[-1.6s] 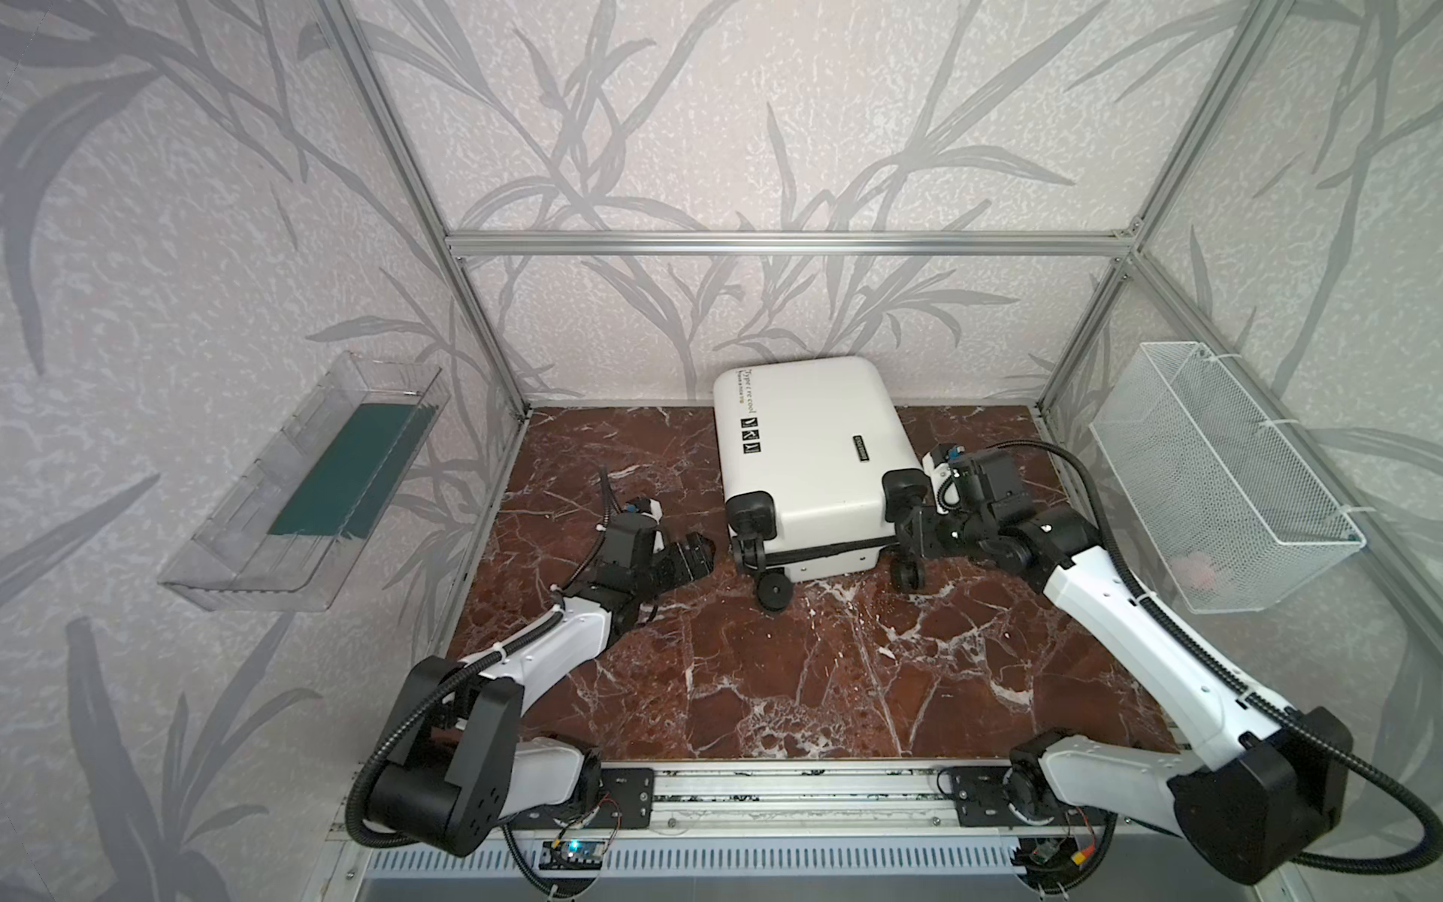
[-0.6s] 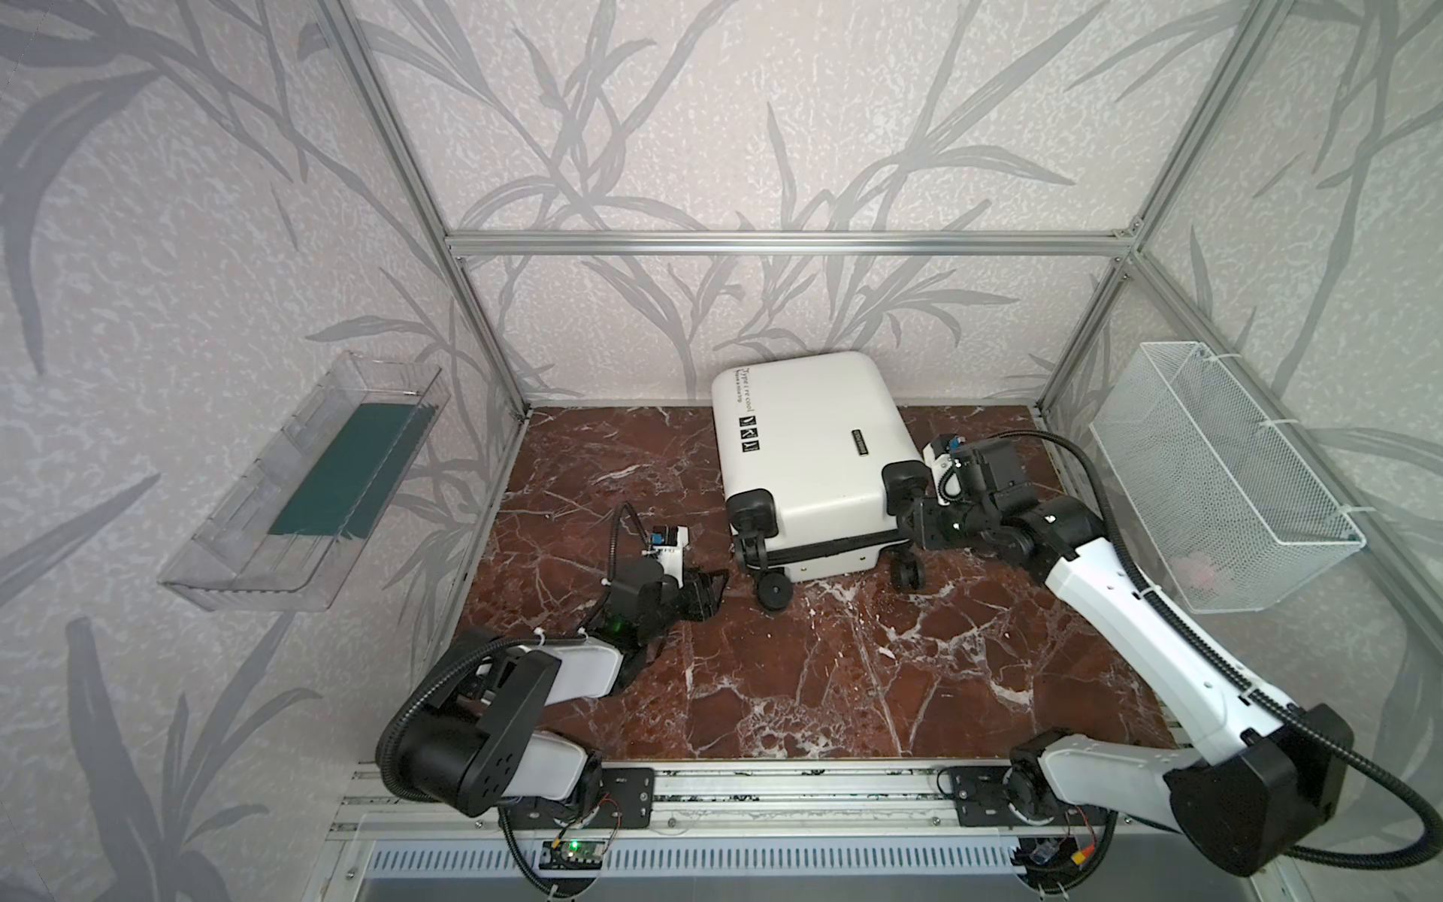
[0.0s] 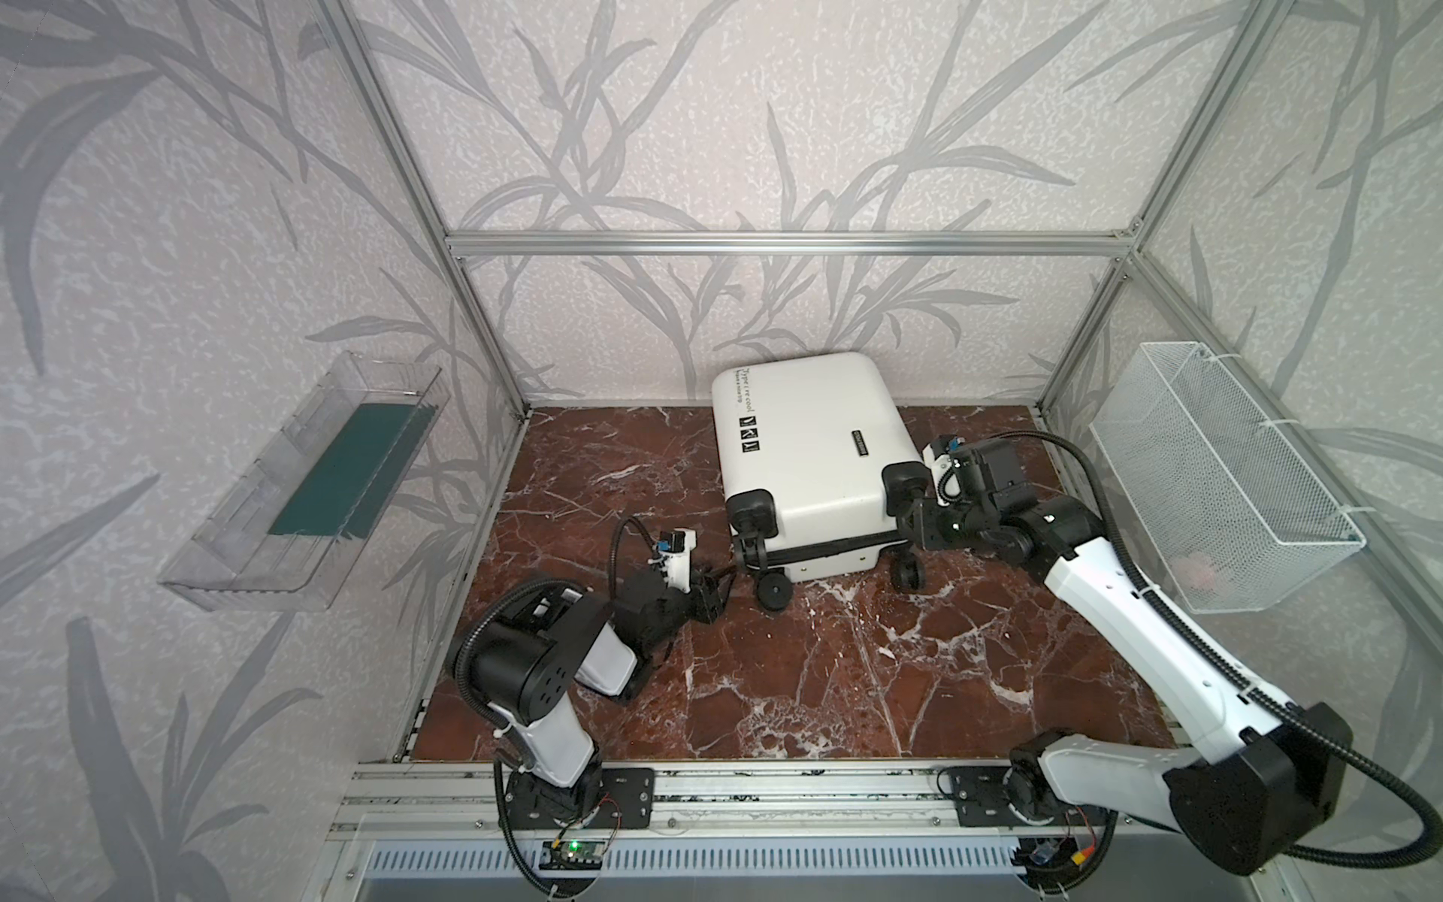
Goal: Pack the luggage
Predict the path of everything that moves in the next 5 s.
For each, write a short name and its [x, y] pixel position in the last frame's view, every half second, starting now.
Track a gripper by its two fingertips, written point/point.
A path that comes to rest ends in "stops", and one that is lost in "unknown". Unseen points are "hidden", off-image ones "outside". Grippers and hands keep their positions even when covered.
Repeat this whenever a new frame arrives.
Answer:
robot's left gripper: [715, 564]/[737, 570] [722, 555]/[738, 561] [734, 554]/[739, 557] [738, 559]/[738, 559] [736, 568]/[736, 568] [751, 583]/[751, 583] [772, 591]/[772, 591] [802, 585]/[802, 585] [865, 567]/[865, 567] [893, 557]/[893, 557] [916, 561]/[916, 561]

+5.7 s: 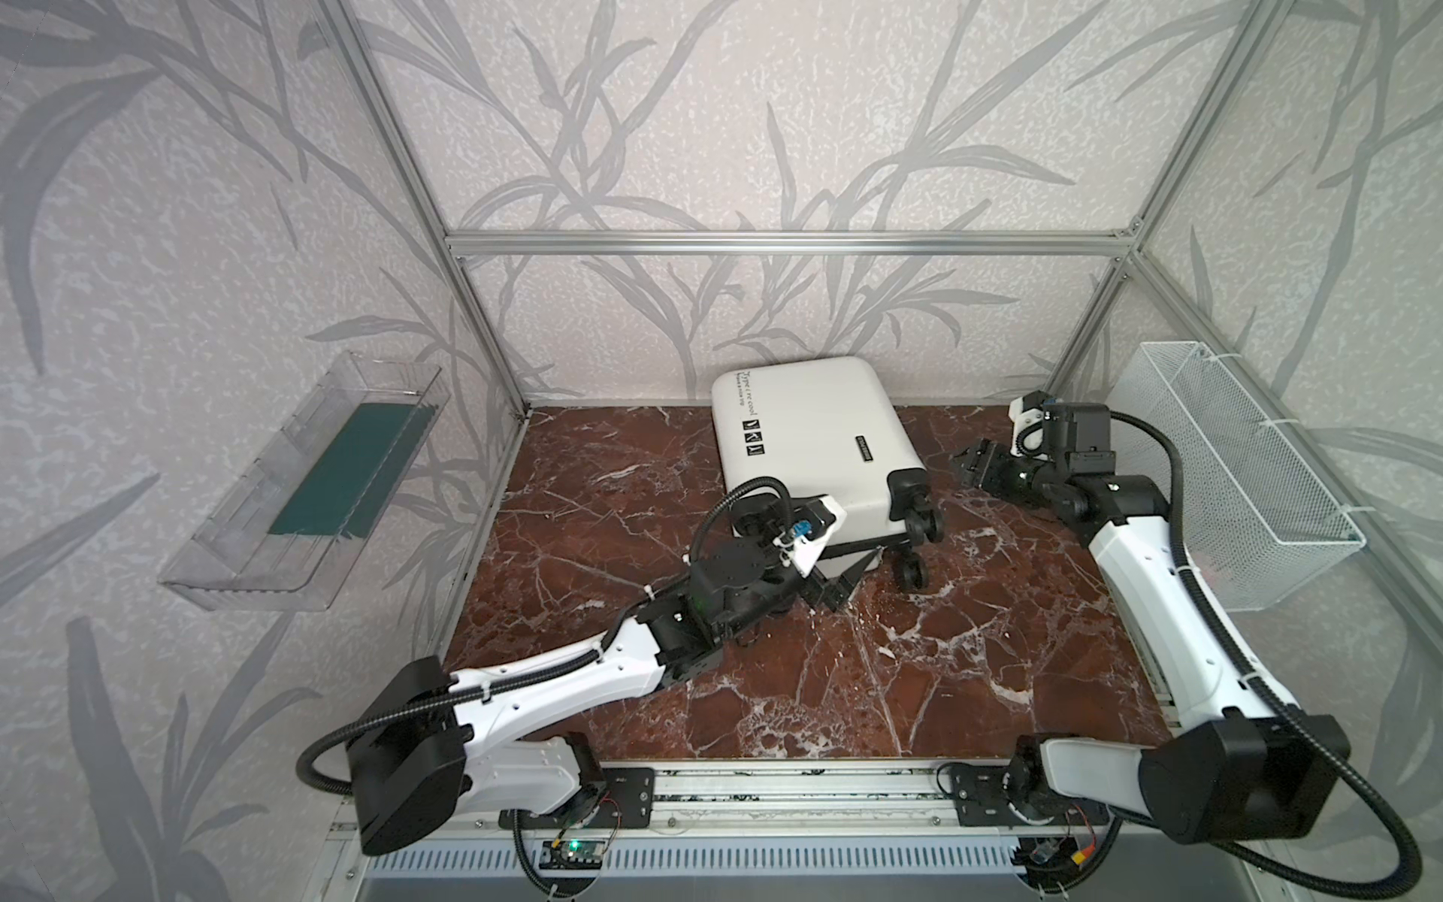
white wheeled suitcase: [818, 471] [818, 471] [803, 475] [777, 480] [776, 480] [773, 480] [768, 478] stops
robot's left gripper: [828, 499]/[873, 549] [678, 431]/[736, 436] [658, 447]/[711, 442] [672, 435]/[723, 431] [672, 513]/[714, 507] [713, 587]/[756, 596] [721, 615]/[764, 632] [732, 609]/[773, 629] [759, 604]/[789, 626] [778, 595]/[797, 608] [787, 576]/[808, 588]
robot's right gripper: [948, 458]/[985, 473] [939, 477]/[969, 495] [912, 515]/[937, 531] [867, 550]/[894, 559] [861, 567]/[904, 564] [797, 586]/[852, 572] [796, 582]/[842, 573] [823, 569]/[839, 567] [820, 568]/[838, 566] [820, 572]/[838, 570] [822, 574]/[825, 573]

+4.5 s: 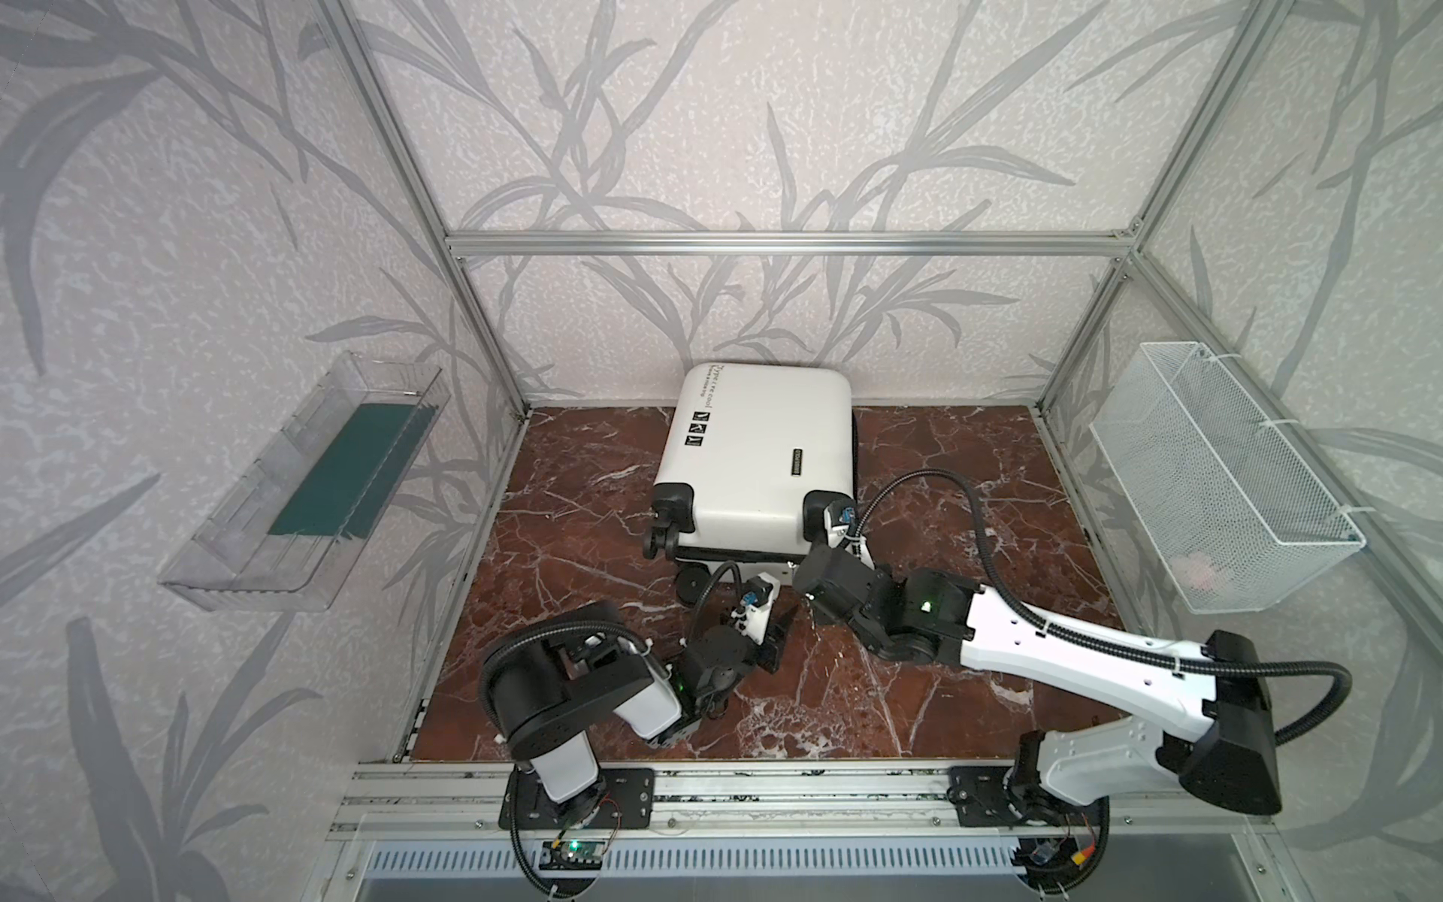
robot's left gripper: [778, 595]/[797, 608] [787, 576]/[808, 588] [756, 564]/[792, 585] [742, 575]/[781, 602] [744, 592]/[783, 619] [744, 590]/[784, 615] [743, 588]/[783, 613] [750, 590]/[788, 615] [773, 590]/[807, 616] [784, 572]/[810, 586] [787, 568]/[806, 577]
robot's right gripper: [820, 572]/[838, 570] [822, 574]/[825, 573] [879, 559]/[922, 560] [859, 606]/[900, 601] [821, 581]/[867, 574] [802, 558]/[846, 555] [818, 556]/[840, 556] stops

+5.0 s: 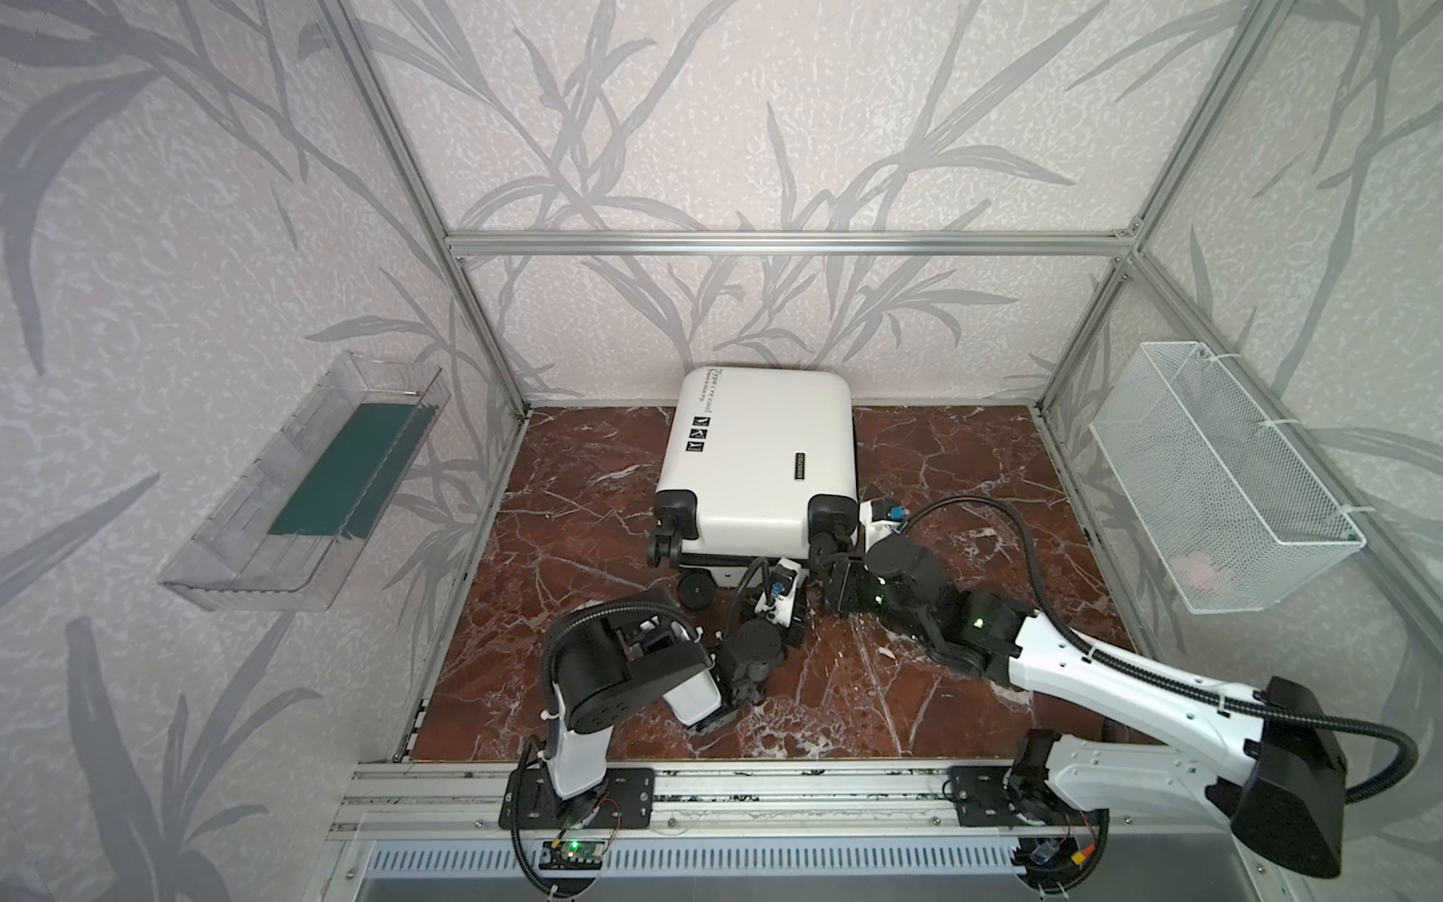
robot's left gripper: [787, 568]/[806, 577] [794, 568]/[798, 570] [808, 575]/[808, 575] [829, 576]/[829, 576] [813, 584]/[830, 597] [785, 580]/[807, 597] [749, 555]/[782, 573] [687, 508]/[735, 519] [672, 489]/[722, 496] [664, 491]/[720, 497] [633, 548]/[687, 548]
robot's right gripper: [816, 563]/[836, 565] [817, 563]/[837, 564] [817, 563]/[837, 564] [821, 563]/[841, 564] [821, 564]/[841, 565] [819, 559]/[858, 562] [929, 524]/[961, 543] [893, 571]/[908, 579] [848, 590]/[861, 596] [793, 609]/[805, 612] [823, 586]/[847, 590]

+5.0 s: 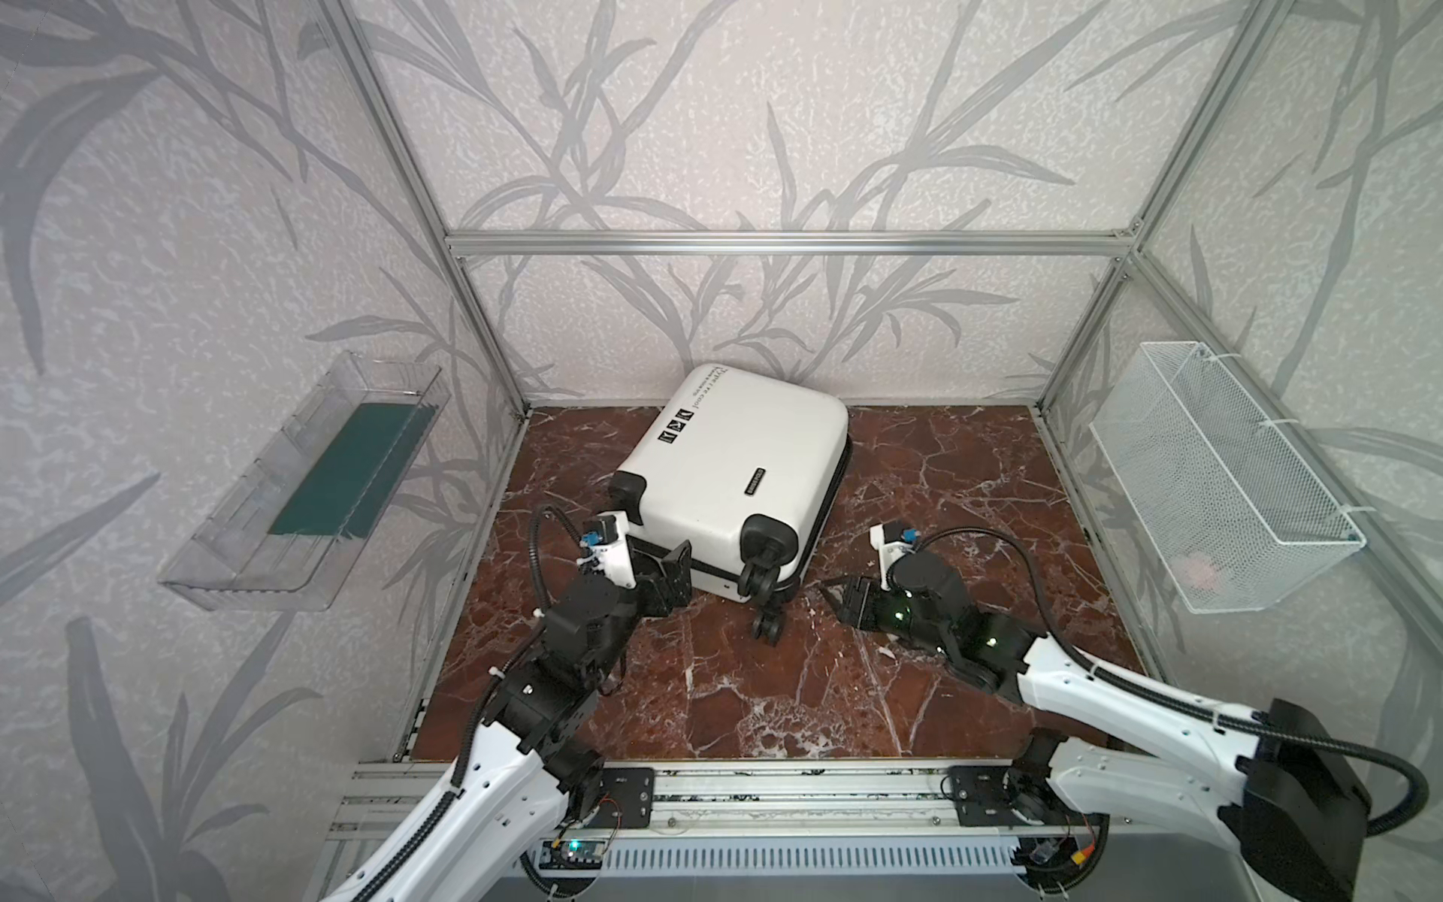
robot's left gripper: [634, 543]/[688, 543] [657, 592]/[703, 593] [681, 597]/[723, 608] [705, 605]/[744, 625] [717, 608]/[753, 628] [719, 598]/[756, 617] [719, 595]/[756, 614] [720, 594]/[758, 613] [720, 594]/[758, 613] [724, 587]/[758, 604] [728, 576]/[755, 588]
robot's right gripper: [821, 587]/[843, 591] [793, 585]/[832, 582] [745, 594]/[796, 587] [733, 585]/[785, 582] [745, 581]/[774, 581] stops

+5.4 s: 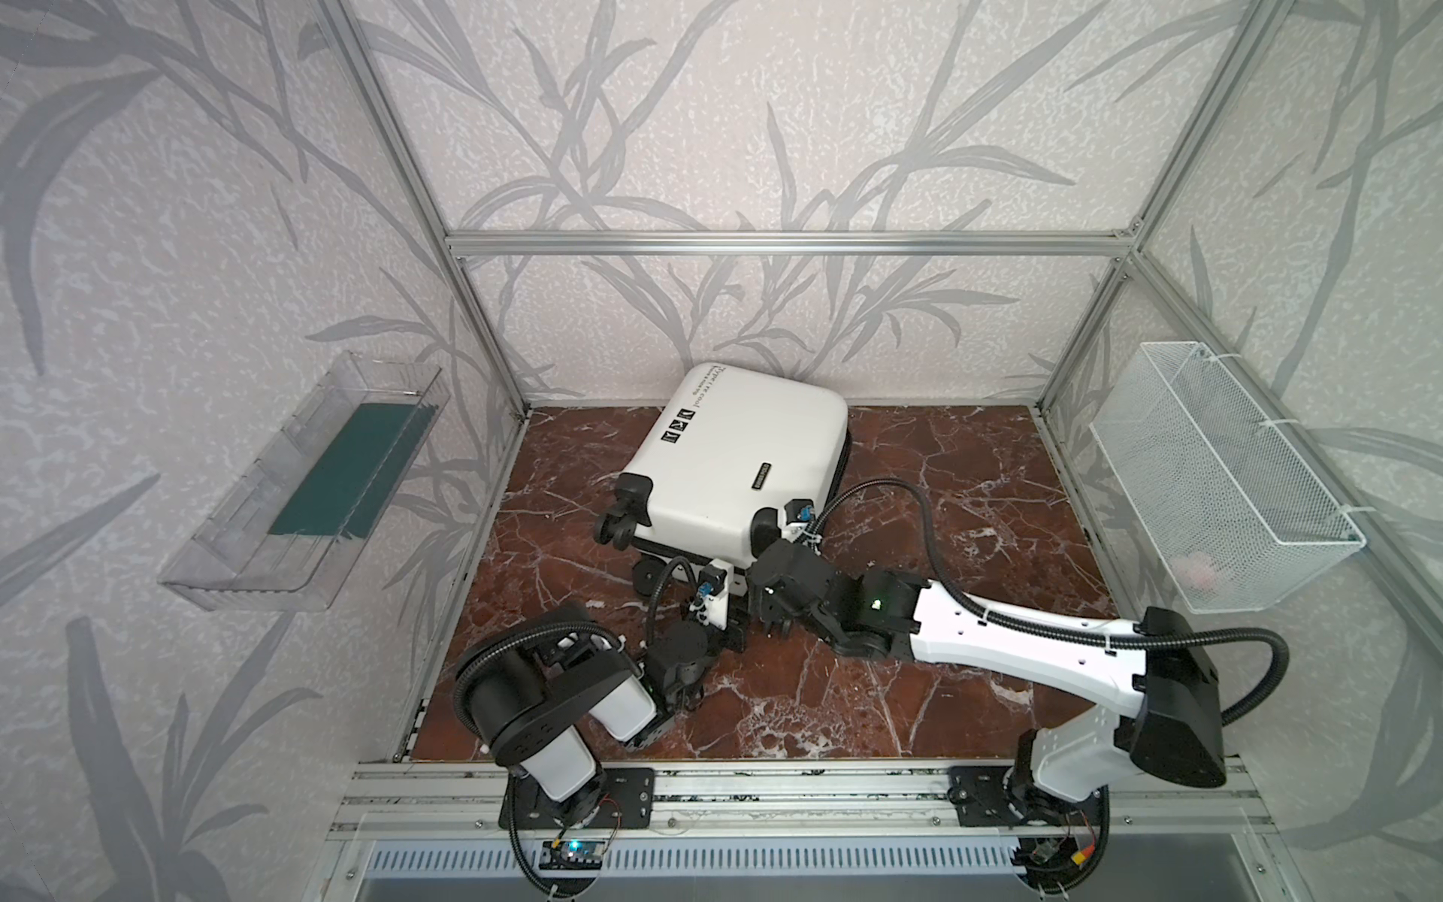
robot's left gripper: [733, 574]/[757, 584] [738, 577]/[759, 585] [752, 578]/[763, 583] [775, 583]/[775, 583] [772, 595]/[772, 595] [771, 603]/[771, 603] [786, 604]/[786, 604] [765, 601]/[785, 616] [722, 587]/[753, 606] [727, 585]/[767, 618] [760, 591]/[805, 643]
robot's right gripper: [747, 576]/[784, 574] [749, 575]/[787, 573] [755, 573]/[793, 572] [753, 576]/[791, 574] [752, 580]/[789, 577] [753, 582]/[790, 579] [766, 583]/[803, 580] [775, 582]/[811, 582] [787, 566]/[833, 569] [859, 585]/[901, 593] [872, 634]/[914, 637]

